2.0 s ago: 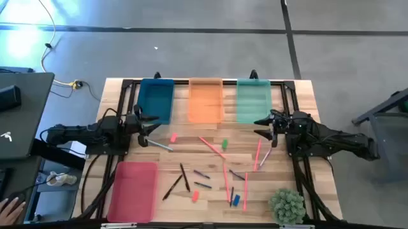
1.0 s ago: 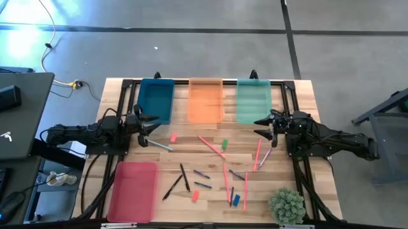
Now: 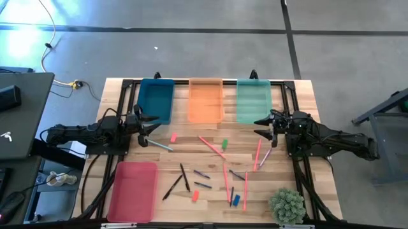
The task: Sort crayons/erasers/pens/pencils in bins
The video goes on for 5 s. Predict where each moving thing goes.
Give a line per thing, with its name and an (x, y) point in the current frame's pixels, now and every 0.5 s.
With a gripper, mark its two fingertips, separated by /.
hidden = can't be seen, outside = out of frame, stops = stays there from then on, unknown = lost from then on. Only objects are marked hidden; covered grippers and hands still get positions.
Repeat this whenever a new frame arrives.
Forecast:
robot's left gripper: (160, 119)/(161, 124) (160, 119)/(161, 124) (160, 119)/(161, 124) (160, 118)/(161, 124) (160, 118)/(161, 124) (158, 112)/(161, 121) (155, 109)/(158, 118) (160, 113)/(162, 122) (161, 127)/(162, 136) (161, 128)/(162, 137) (155, 135)/(156, 144)

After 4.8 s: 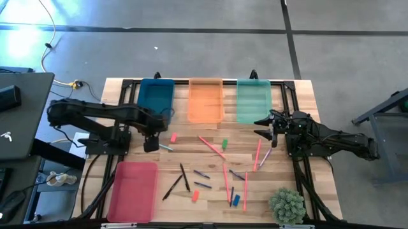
robot's left gripper: (155, 132)/(156, 141) (156, 138)/(156, 147) (154, 141)/(154, 149) (156, 140)/(155, 148) (156, 140)/(155, 148) (155, 141)/(155, 147) (156, 143)/(156, 145) (156, 144)/(156, 144) (158, 143)/(158, 144) (165, 137)/(165, 138) (162, 105)/(162, 105)

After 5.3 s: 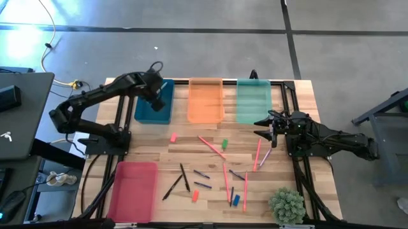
light blue pen: (157, 92) (156, 97) (155, 101) (156, 105) (156, 106) (156, 106) hidden hidden hidden hidden (156, 106)
robot's left gripper: (154, 96)/(155, 97) (152, 100)/(152, 101) (152, 106)/(153, 106) (152, 105)/(153, 107) (154, 99)/(156, 102) (166, 87)/(167, 90) (180, 101)/(181, 104) (188, 118)/(189, 122) (172, 111)/(174, 114) (165, 109)/(167, 112) (164, 106)/(166, 109)
robot's right gripper: (253, 132)/(253, 124) (253, 132)/(253, 124) (253, 132)/(253, 124) (253, 132)/(253, 124) (254, 128)/(254, 119) (258, 123)/(257, 115) (257, 121)/(258, 116) (251, 128)/(254, 125) (240, 133)/(243, 127) (231, 137)/(236, 130) (225, 152)/(229, 144)

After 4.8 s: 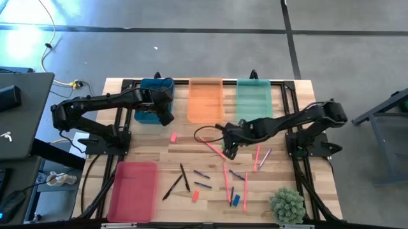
pink pencil: (212, 148) (212, 148) (212, 148) (212, 148) (213, 147) (216, 146) (221, 140) (232, 115) (244, 93) (251, 84) (252, 88)
robot's right gripper: (226, 145)/(230, 138) (224, 158)/(228, 150) (222, 161)/(226, 154) (221, 160)/(226, 153) (223, 159)/(226, 156) (225, 156)/(225, 156) (228, 146)/(228, 146) (238, 120)/(238, 119) (256, 104)/(256, 104) (254, 96)/(255, 95) (257, 102)/(258, 102)

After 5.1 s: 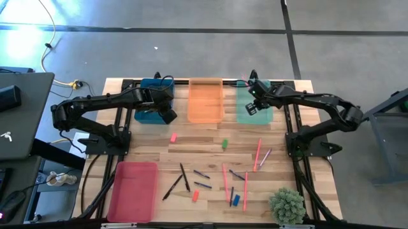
pink pencil: (252, 90) (254, 101) (254, 103) (254, 103) (256, 102) stops
robot's left gripper: (168, 103)/(170, 106) (168, 103)/(170, 106) (167, 103)/(170, 106) (167, 103)/(170, 106) (166, 104)/(169, 107) (170, 118)/(175, 122) (170, 130)/(175, 133) (171, 137)/(176, 140) stops
robot's right gripper: (257, 104)/(258, 103) (259, 110)/(260, 109) (259, 112)/(259, 111) (258, 112)/(260, 111) (257, 107)/(260, 105) (257, 104)/(260, 101) stops

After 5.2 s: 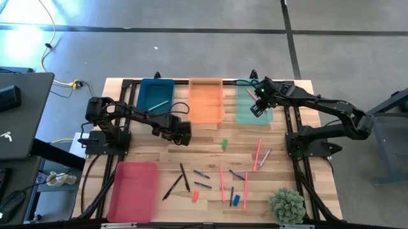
robot's left gripper: (172, 138)/(175, 139) (173, 139)/(175, 140) (178, 146)/(180, 147) (169, 163)/(170, 165) (143, 183)/(145, 184) (136, 192)/(138, 193) (137, 190)/(139, 191) (142, 183)/(148, 186) (139, 182)/(147, 185) (142, 154)/(149, 159) (152, 130)/(158, 134)
robot's right gripper: (257, 103)/(260, 100) (257, 103)/(260, 100) (257, 103)/(260, 100) (257, 103)/(260, 100) (256, 102)/(259, 100) (252, 101)/(255, 98) (246, 105)/(249, 101) (238, 111)/(239, 106) (237, 112)/(238, 107) (236, 116)/(237, 111) (236, 116)/(237, 111)

